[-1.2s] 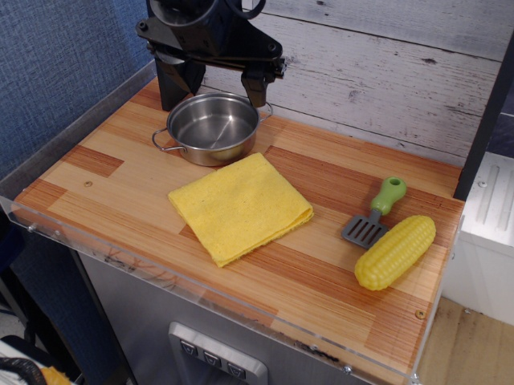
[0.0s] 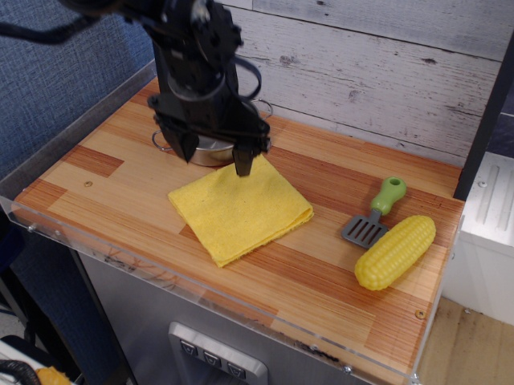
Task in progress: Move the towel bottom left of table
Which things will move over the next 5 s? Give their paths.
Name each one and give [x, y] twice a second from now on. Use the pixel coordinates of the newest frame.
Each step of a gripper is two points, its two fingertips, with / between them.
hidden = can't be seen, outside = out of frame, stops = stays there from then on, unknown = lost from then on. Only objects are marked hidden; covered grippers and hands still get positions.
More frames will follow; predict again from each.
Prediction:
folded yellow towel: [240, 208] [241, 207] [243, 207] [224, 199] [191, 188] [153, 176] [120, 168] [109, 177] [105, 188] stops
steel pot with two handles: [213, 129] [213, 129] [213, 129] [208, 125] [200, 117] [196, 115] stops
black robot gripper: [187, 162]/[243, 176] [200, 189]/[252, 204] [208, 202]/[259, 217] [189, 196]/[239, 210] [155, 185]/[205, 197] [118, 175]/[167, 184] [86, 168]/[136, 175] [77, 163]/[128, 171] [71, 122]/[128, 132] [68, 51]/[131, 59] [67, 16]/[135, 22]

